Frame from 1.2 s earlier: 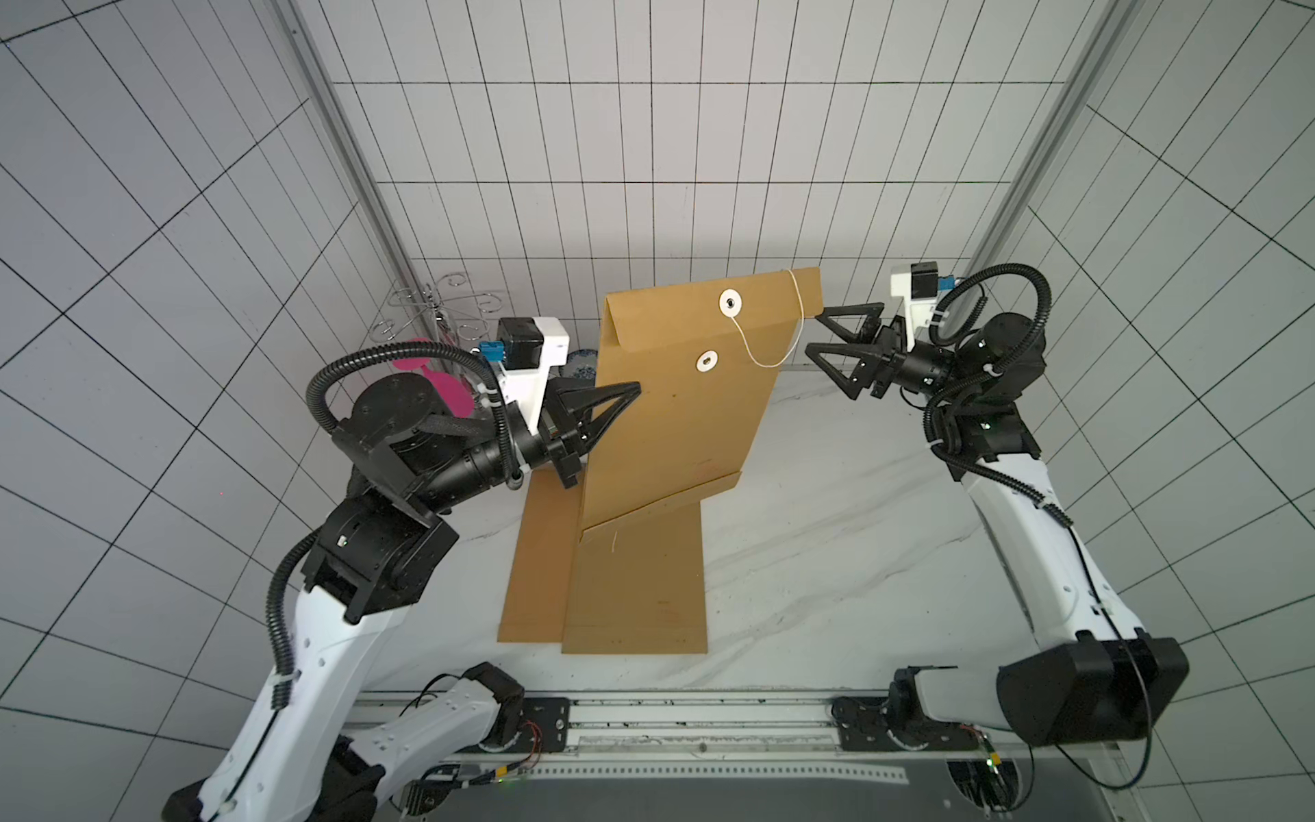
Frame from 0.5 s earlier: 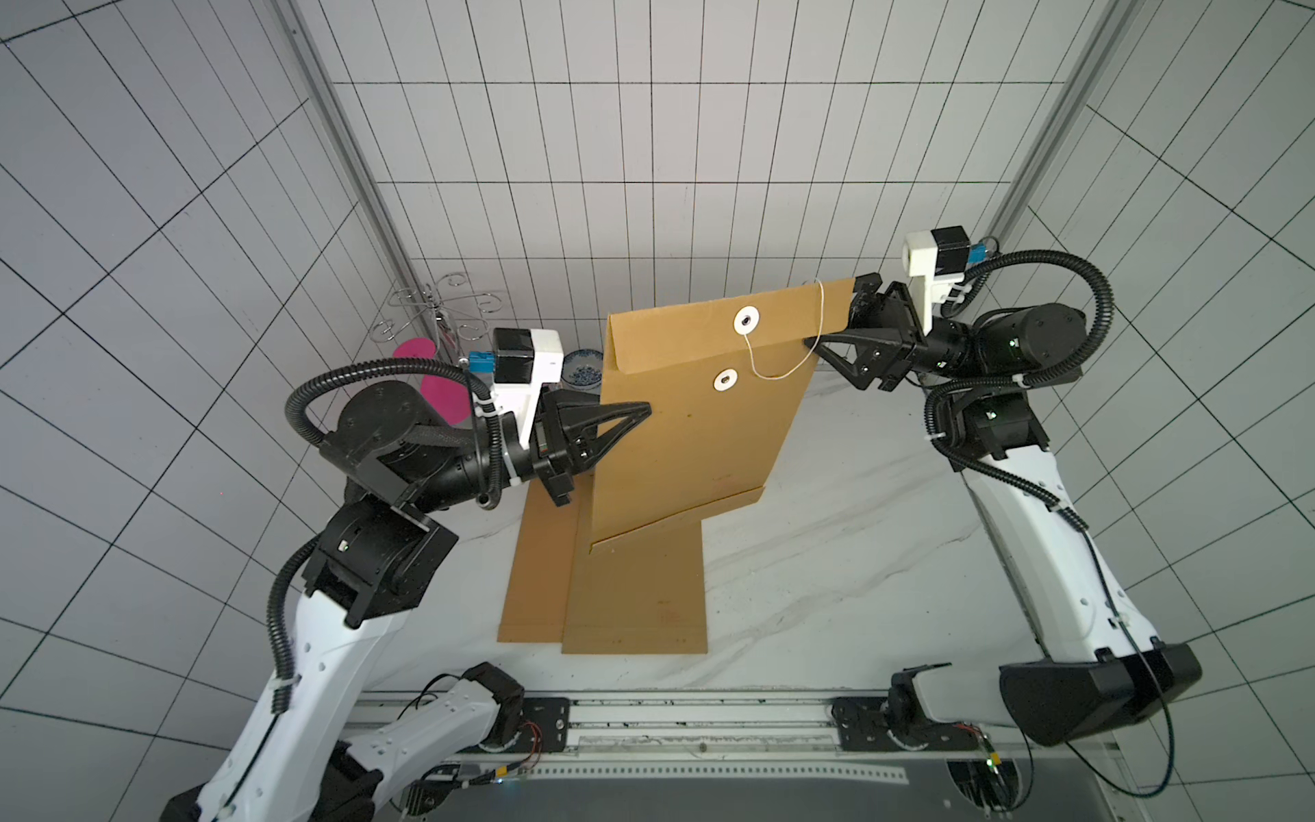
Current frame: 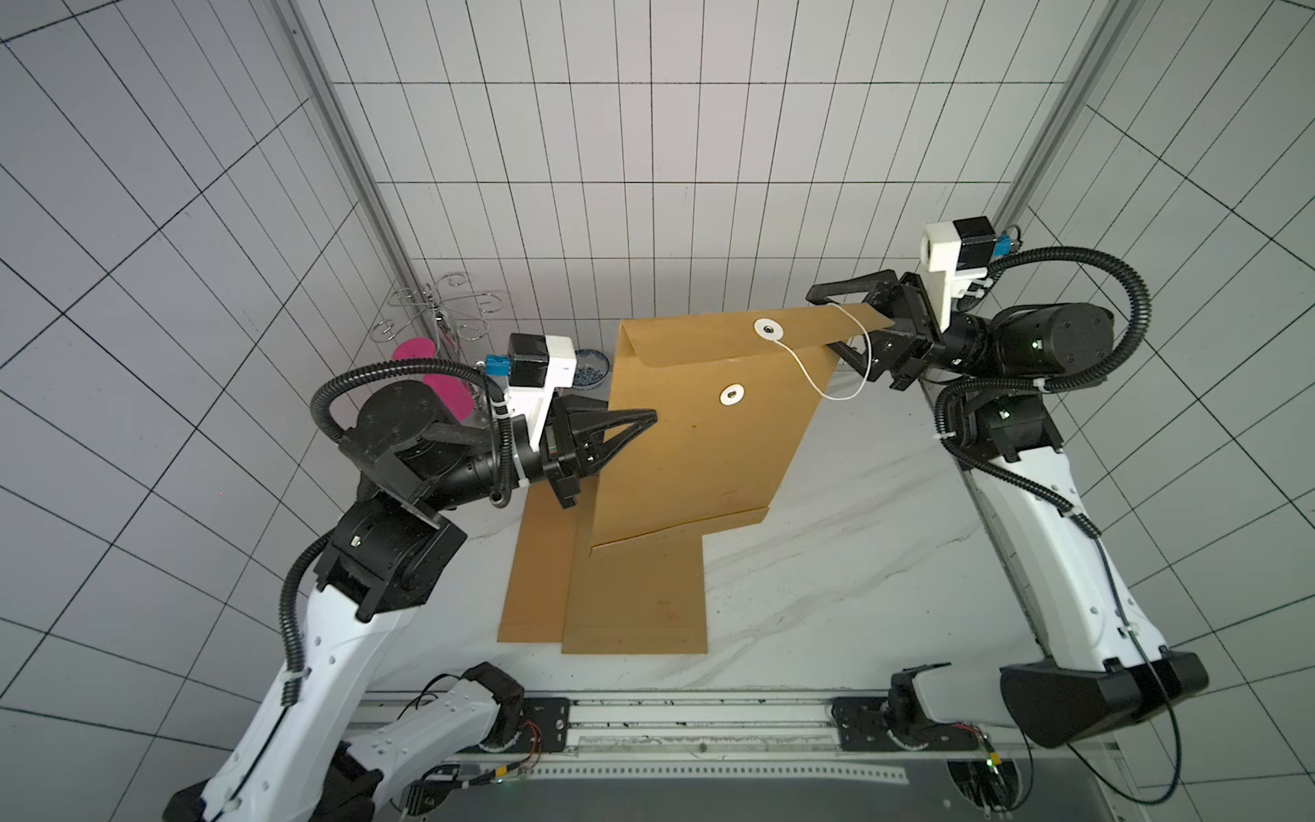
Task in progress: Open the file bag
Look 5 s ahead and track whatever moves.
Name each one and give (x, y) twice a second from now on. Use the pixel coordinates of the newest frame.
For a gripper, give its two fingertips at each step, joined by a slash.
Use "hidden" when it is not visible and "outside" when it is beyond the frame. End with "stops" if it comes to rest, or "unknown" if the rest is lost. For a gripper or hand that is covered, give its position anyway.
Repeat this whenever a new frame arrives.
brown file bag with looped string: (713, 417) (718, 408) (738, 418) (755, 454) (735, 487) (720, 518) (710, 526) (729, 444) (810, 369) (823, 417) (832, 421)
brown file bag with straight string: (637, 559) (637, 559) (637, 559) (637, 559) (635, 568) (630, 590) (627, 608) stops
robot's left gripper: (655, 413)/(655, 413) (656, 414)/(656, 414) (599, 367)/(649, 410) (557, 399)/(617, 419) (534, 398)/(597, 413) (533, 401)/(596, 415) (554, 431)/(609, 444) (598, 513)/(626, 521) (639, 564)/(647, 568) stops
robot's right gripper: (816, 323)/(811, 291) (818, 315)/(817, 313) (811, 332)/(811, 331) (785, 388)/(785, 388) (746, 412)/(747, 413) (734, 482)/(734, 482) (743, 436)/(744, 436) (761, 362)/(761, 362) (848, 313)/(848, 313) (864, 353)/(864, 353) (864, 359)/(865, 359)

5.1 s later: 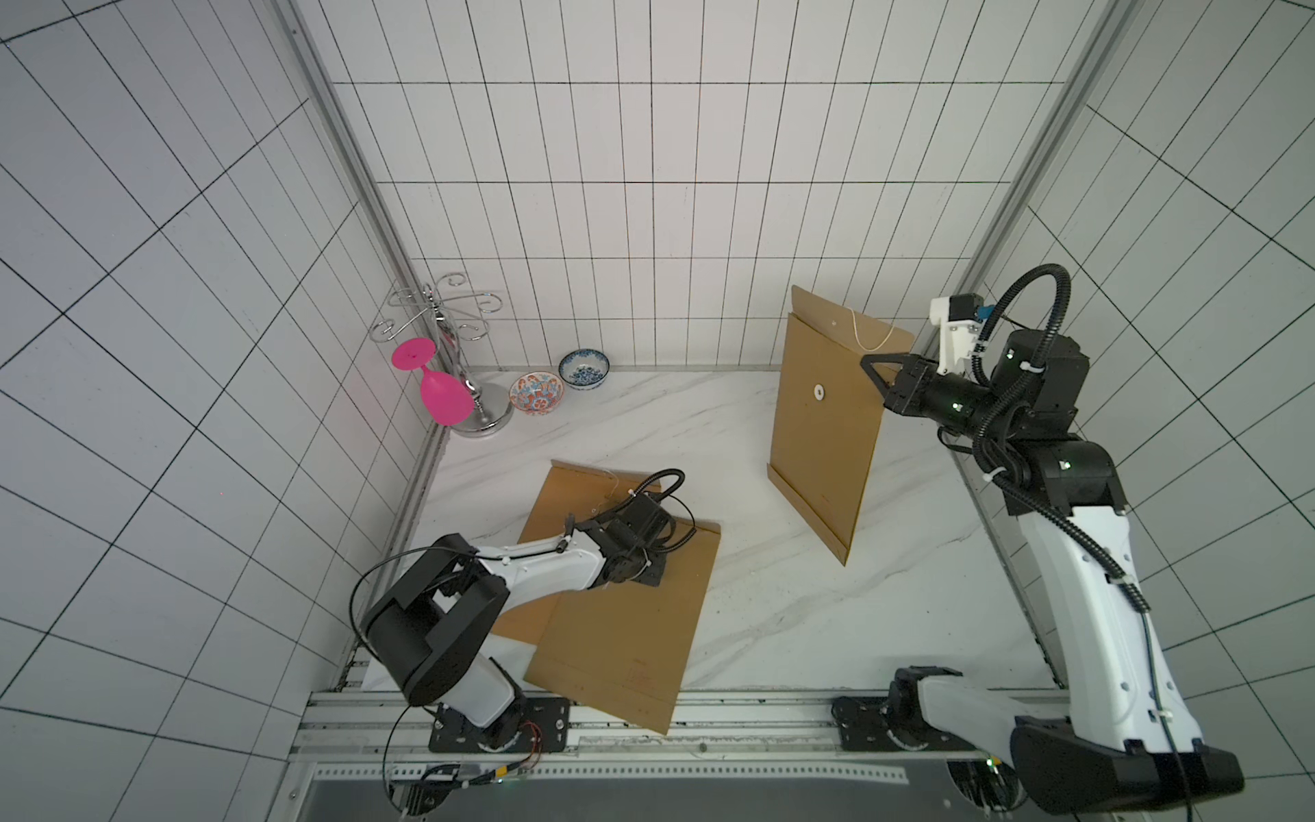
brown file bag with looped string: (834, 421) (822, 437) (763, 465) (727, 528) (729, 563) stops
brown file bag with straight string: (627, 608) (642, 564) (647, 549) stops
robot's left gripper: (647, 562)/(650, 563) (653, 509)/(654, 509) (608, 407)/(630, 406) (539, 404)/(565, 399) (542, 415)/(569, 410) (542, 427)/(583, 420) (506, 437)/(559, 427) (499, 474)/(552, 473) (512, 470)/(561, 472) (521, 473)/(568, 475) (516, 464)/(563, 464)
robot's right gripper: (864, 360)/(865, 360) (862, 370)/(863, 370) (804, 400)/(804, 400) (759, 463)/(760, 463) (759, 469)/(760, 470) (758, 463)/(769, 467) (794, 434)/(837, 438) (841, 459)/(894, 461) (861, 454)/(913, 460) (845, 479)/(893, 486) (839, 475)/(886, 480)

